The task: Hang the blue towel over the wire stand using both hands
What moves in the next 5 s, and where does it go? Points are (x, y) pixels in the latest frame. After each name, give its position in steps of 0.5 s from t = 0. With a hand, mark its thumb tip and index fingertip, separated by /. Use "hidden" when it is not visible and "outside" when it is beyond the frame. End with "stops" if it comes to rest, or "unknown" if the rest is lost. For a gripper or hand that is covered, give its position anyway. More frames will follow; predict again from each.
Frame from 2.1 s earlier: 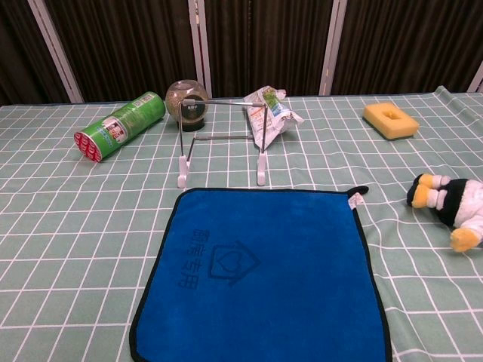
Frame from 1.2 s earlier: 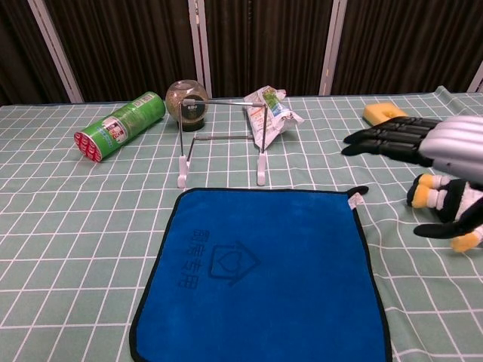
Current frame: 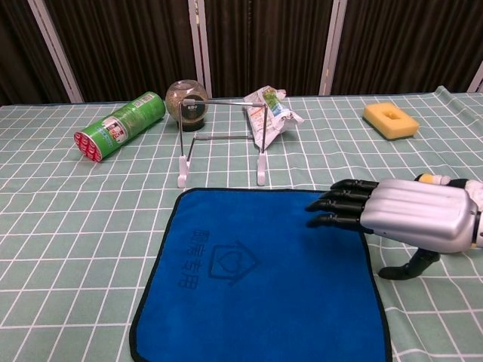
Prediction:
blue towel: (263, 278) (262, 278) (259, 278) (257, 278) (255, 277) (252, 277) (251, 277) (252, 277) (253, 276) (254, 276) (257, 275)
left robot hand: outside outside outside outside (32, 239)/(78, 192) (85, 255)/(130, 211) (142, 268)/(184, 229) (161, 265)/(203, 229) (167, 261)/(207, 228) (174, 257)/(205, 234) (184, 250)/(205, 239)
right robot hand: (379, 273)/(306, 224) (365, 265)/(296, 216) (355, 255)/(321, 234) (348, 251)/(337, 246) (343, 246)/(333, 242) (337, 242)/(327, 238) (334, 242)/(324, 237) (333, 243)/(323, 238) (334, 241)/(325, 236) (336, 239)/(327, 234) (338, 235)/(328, 231)

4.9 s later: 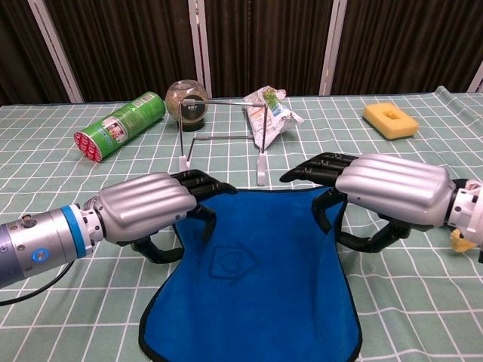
blue towel: (256, 276) (260, 272) (266, 235) (251, 127) (237, 83) (225, 97) (221, 115) (221, 123) (211, 138) stops
left robot hand: (183, 253)/(205, 241) (191, 239)/(205, 234) (190, 176)/(205, 170) (159, 76)/(178, 60) (143, 43)/(158, 24) (135, 66)/(146, 49) (136, 88)/(148, 73) (138, 101)/(151, 86) (135, 116)/(155, 90) (114, 115)/(128, 41) outside
right robot hand: (337, 237)/(328, 232) (342, 228)/(332, 223) (346, 155)/(334, 149) (334, 33)/(326, 25) (323, 10)/(317, 0) (313, 50)/(307, 38) (307, 78)/(302, 65) (303, 87)/(298, 75) (300, 111)/(290, 78) (321, 108)/(304, 48) outside

